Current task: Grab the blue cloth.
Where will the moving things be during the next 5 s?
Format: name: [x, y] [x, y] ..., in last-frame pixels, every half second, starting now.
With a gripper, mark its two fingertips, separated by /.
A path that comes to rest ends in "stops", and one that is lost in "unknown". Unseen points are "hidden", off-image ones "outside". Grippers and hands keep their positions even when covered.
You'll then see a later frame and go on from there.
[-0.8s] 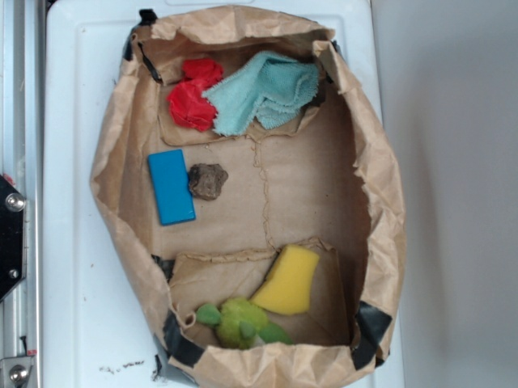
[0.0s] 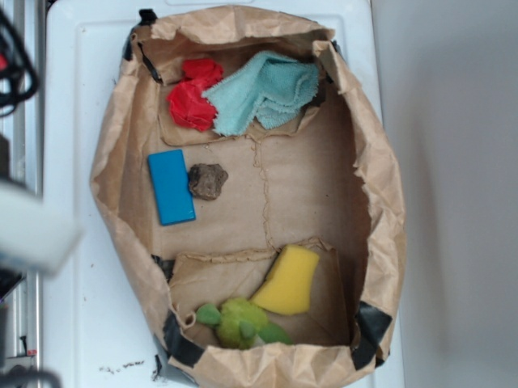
robot's right gripper: [15, 176]/[6, 306] [120, 145]/[127, 251] [207, 152]/[224, 245] [252, 118]/[271, 199] [269, 104]/[288, 179] [269, 85]/[289, 160] [258, 57]/[284, 129] [256, 62]/[282, 131] [257, 64]/[282, 133] [257, 64]/[282, 133] [275, 66]/[302, 130]

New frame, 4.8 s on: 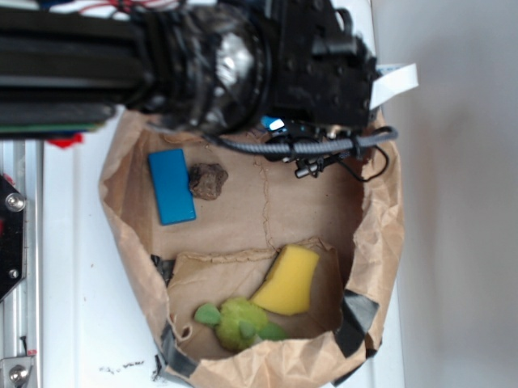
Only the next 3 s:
light blue cloth: [261, 92] hidden hidden hidden [234, 109] [210, 126] [212, 144]
robot's right gripper: [268, 64]/[295, 130] [277, 69]/[304, 129] [281, 88]/[293, 113] [281, 91]/[289, 108] [247, 100]/[254, 121] [217, 124]/[223, 147] [228, 165]/[234, 191]

